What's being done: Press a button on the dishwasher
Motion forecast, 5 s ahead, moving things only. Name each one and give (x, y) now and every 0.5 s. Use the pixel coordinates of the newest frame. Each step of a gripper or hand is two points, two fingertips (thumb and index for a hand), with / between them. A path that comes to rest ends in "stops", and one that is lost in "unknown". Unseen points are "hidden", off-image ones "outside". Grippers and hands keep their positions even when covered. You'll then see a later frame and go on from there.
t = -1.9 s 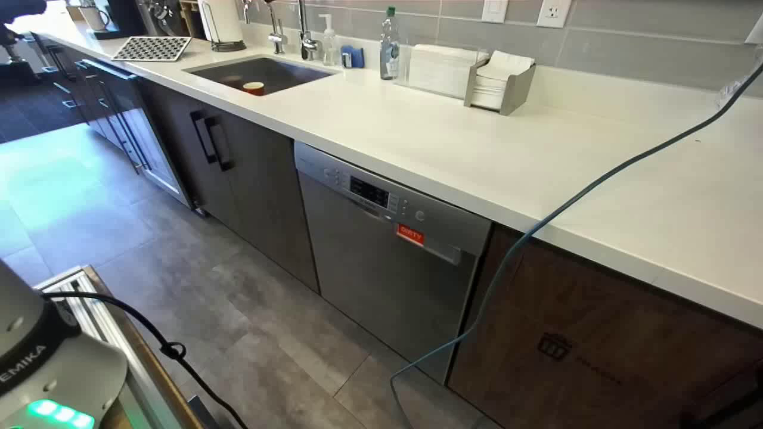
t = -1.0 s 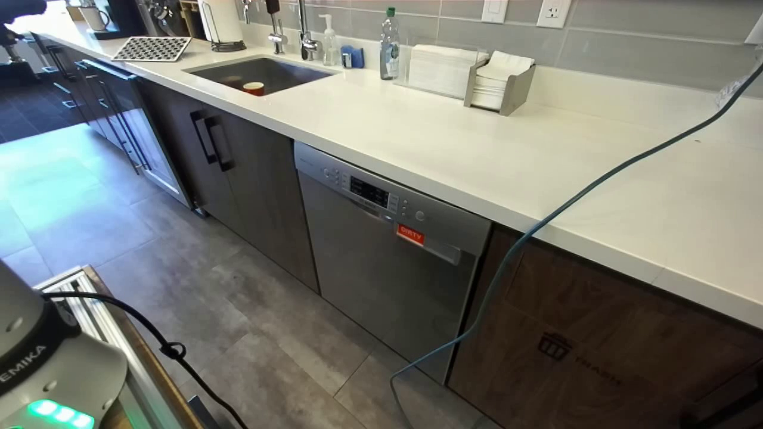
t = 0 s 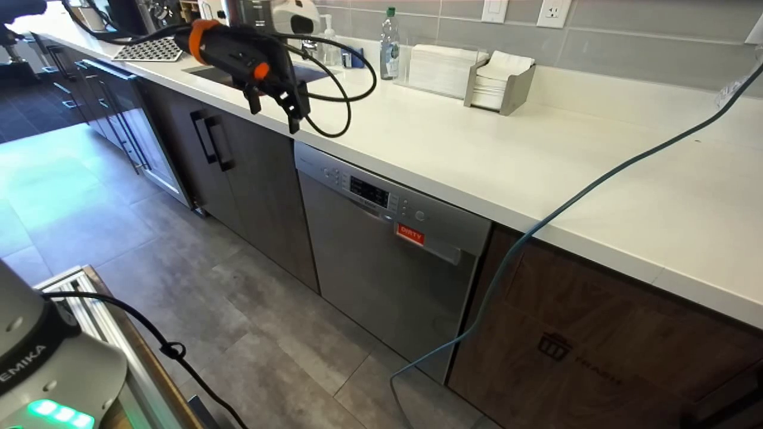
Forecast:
gripper: (295, 130)/(260, 113) (313, 145)/(281, 127) (316, 159)/(287, 140) (317, 161)/(289, 140) (315, 175)/(290, 152) (324, 182)/(301, 159) (331, 186)/(322, 175) (343, 187)/(343, 187) (346, 191)/(346, 191) (349, 190)/(349, 190) (338, 192)/(338, 192)

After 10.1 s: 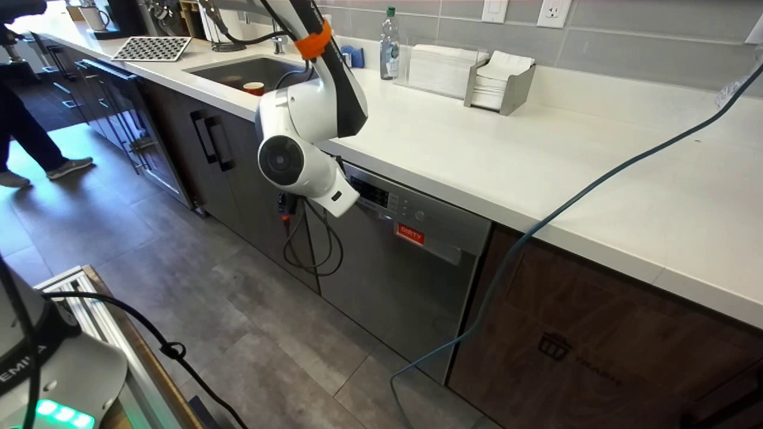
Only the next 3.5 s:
white cup: (93, 18) (92, 18) (70, 13) hidden hidden hidden hidden hidden
human hand: outside (91, 11)/(101, 17) (73, 8)/(82, 14) outside outside outside outside outside
gripper: (345, 188)/(345, 187) (348, 187)/(348, 187) (345, 192)/(344, 187) (324, 214)/(317, 193) (305, 226)/(290, 200) (297, 237)/(277, 213) (302, 246)/(279, 224) (312, 237)/(287, 217)

